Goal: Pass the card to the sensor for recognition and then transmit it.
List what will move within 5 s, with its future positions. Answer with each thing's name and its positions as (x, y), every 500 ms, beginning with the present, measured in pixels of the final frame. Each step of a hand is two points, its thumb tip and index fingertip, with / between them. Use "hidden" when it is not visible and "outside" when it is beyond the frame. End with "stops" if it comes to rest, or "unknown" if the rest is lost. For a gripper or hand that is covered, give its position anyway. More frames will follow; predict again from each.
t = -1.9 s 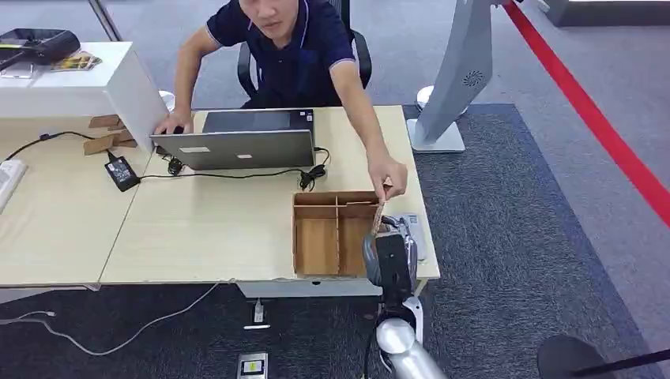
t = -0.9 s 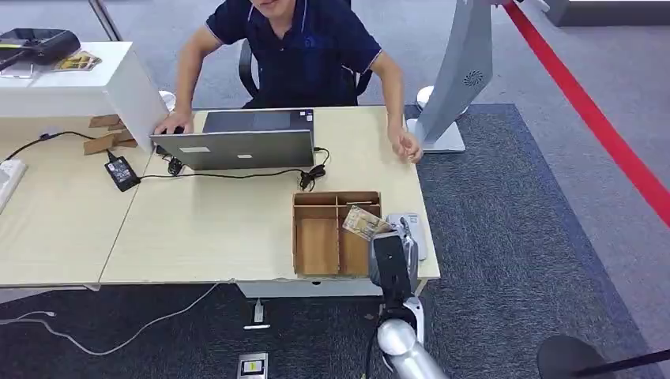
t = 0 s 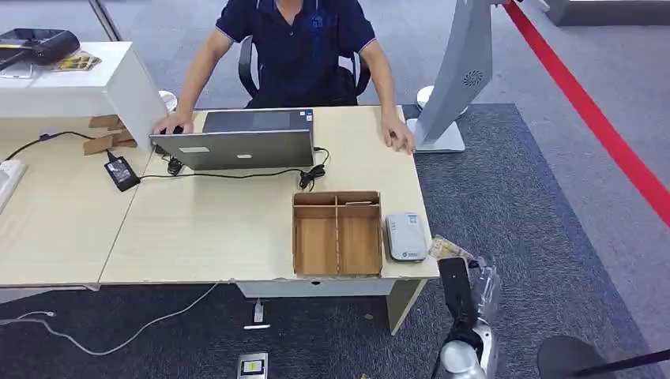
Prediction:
yellow printed card: (451, 251) (441, 252) (431, 253) (421, 254) (421, 240) (420, 231) (418, 241) (416, 249) (417, 230) (416, 208) (400, 177)
robot hand: (459, 262)/(470, 260) (449, 263)/(460, 260) (439, 264)/(451, 260) (429, 265)/(441, 261) (429, 252)/(441, 247) (427, 243)/(441, 237) (423, 251)/(439, 246) (421, 259)/(437, 253) (425, 241)/(440, 235) (425, 220)/(439, 214) (412, 187)/(425, 181)
human hand on the right: (388, 144)/(398, 150) (388, 144)/(398, 150) (388, 144)/(398, 150) (388, 144)/(398, 150) (388, 144)/(398, 150) (388, 144)/(398, 150) (388, 145)/(398, 150) (389, 144)/(400, 149) (392, 136)/(412, 144) (391, 136)/(416, 144) (373, 165)/(388, 165)

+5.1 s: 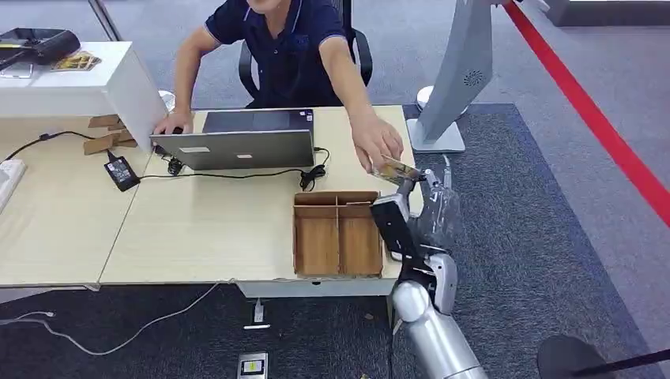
yellow printed card: (397, 171) (385, 163) (374, 132) (388, 132) (400, 134) (397, 130) (396, 130) (396, 131) (399, 134) (396, 139) (386, 146)
thin white-edged card: (359, 204) (359, 204) (359, 204) (359, 204) (359, 204) (359, 204) (359, 204) (359, 204) (363, 206) (358, 212) (343, 225)
brown divided cardboard box: (337, 233) (337, 233) (337, 233) (337, 233) (337, 233) (337, 233) (337, 233) (337, 233) (341, 236) (337, 243) (321, 255)
robot hand: (409, 180)/(422, 175) (395, 176)/(407, 169) (366, 192)/(421, 141) (367, 208)/(422, 161) (367, 221)/(424, 177) stops
human hand on the left: (188, 133)/(169, 134) (188, 133)/(165, 134) (187, 133)/(163, 134) (187, 133)/(163, 134) (187, 133)/(162, 134) (187, 133)/(162, 134) (187, 133)/(162, 134) (187, 133)/(162, 134) (190, 133)/(165, 134) (185, 139)/(161, 140) (169, 152)/(144, 154)
human hand on the right: (370, 171)/(382, 169) (366, 161)/(376, 156) (375, 120)/(384, 122) (385, 126)/(396, 126) (392, 132)/(405, 130) (390, 127)/(403, 131) (388, 127)/(402, 131) (387, 128)/(401, 132) (390, 131)/(403, 135) (388, 135)/(400, 140) (378, 142)/(390, 146)

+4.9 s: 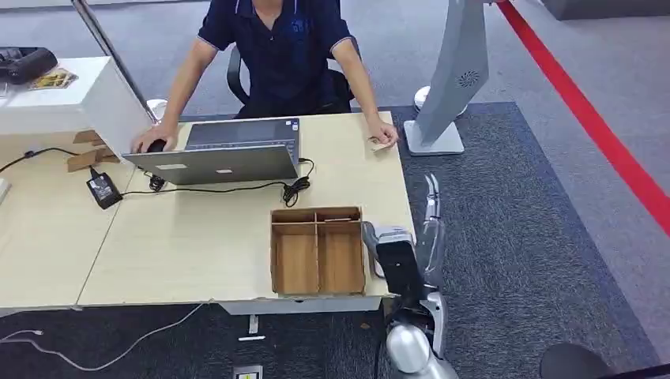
yellow printed card: (382, 142) (393, 157) (384, 163) (386, 164) (387, 168) (389, 171) stops
thin white-edged card: (338, 220) (354, 243) (344, 257) stops
brown divided cardboard box: (317, 250) (331, 274) (317, 288) stops
robot hand: (366, 222)/(427, 175) (367, 221)/(428, 174) (366, 221)/(427, 174) (367, 223)/(426, 174) (370, 231)/(419, 173) (374, 240)/(413, 173) (372, 256)/(399, 187) (366, 273)/(383, 204) (353, 281)/(370, 213) (336, 282)/(355, 217) (330, 280)/(350, 218)
human hand on the left: (167, 150)/(142, 152) (169, 160)/(145, 162) (156, 172)/(131, 175) stops
human hand on the right: (375, 138)/(386, 142) (386, 153)/(400, 157) (378, 159)/(391, 164) (379, 160)/(392, 165) (380, 163)/(393, 168) (382, 166)/(394, 171) (381, 168)/(394, 172) stops

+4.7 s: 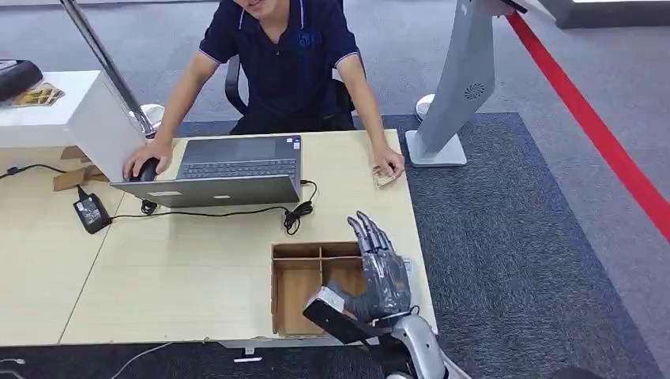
yellow printed card: (386, 176) (386, 176) (386, 176) (385, 176) (386, 175) (392, 171) (399, 164) (374, 181) stops
robot hand: (330, 282)/(349, 218) (330, 278)/(351, 218) (343, 269)/(366, 210) (358, 258)/(383, 201) (368, 252)/(397, 198) (375, 253)/(406, 200) (394, 255)/(426, 205) (378, 264)/(403, 207) (351, 277)/(369, 217) stops
human hand on the right: (379, 170)/(392, 176) (379, 170)/(392, 176) (378, 170)/(390, 176) (378, 171)/(389, 176) (379, 170)/(391, 175) (384, 165)/(399, 169) (392, 158)/(405, 156) (366, 175)/(383, 188) (371, 177)/(387, 193) stops

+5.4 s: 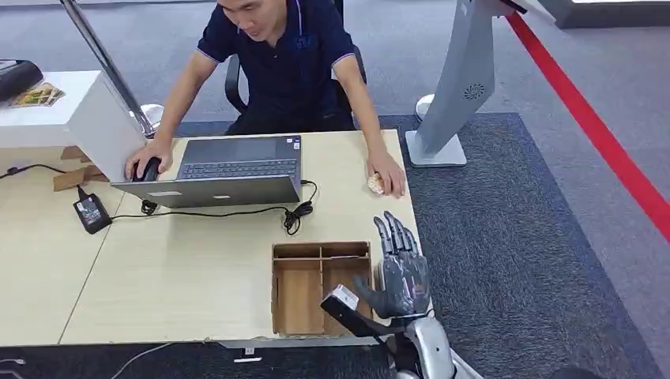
robot hand: (357, 276)/(376, 218) (348, 269)/(367, 210) (339, 261)/(358, 202) (338, 264)/(356, 204) (337, 266)/(355, 206) (337, 265)/(356, 206) stops

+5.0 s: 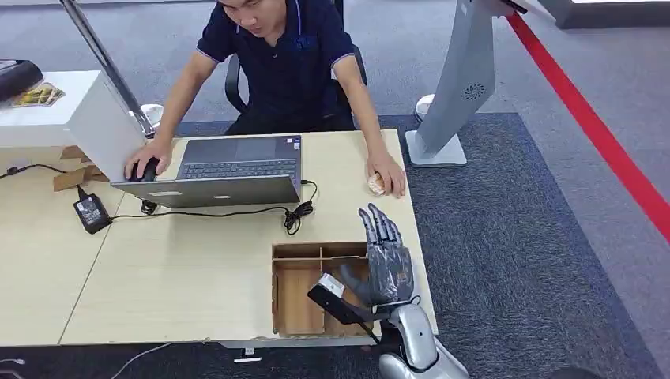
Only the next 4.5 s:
robot hand: (341, 266)/(360, 209) (342, 266)/(361, 209) (344, 265)/(361, 213) (346, 264)/(361, 215) (348, 265)/(357, 224) (349, 264)/(353, 233) (350, 263)/(352, 242) (350, 263)/(353, 245) (347, 263)/(349, 250) (343, 264)/(345, 255)

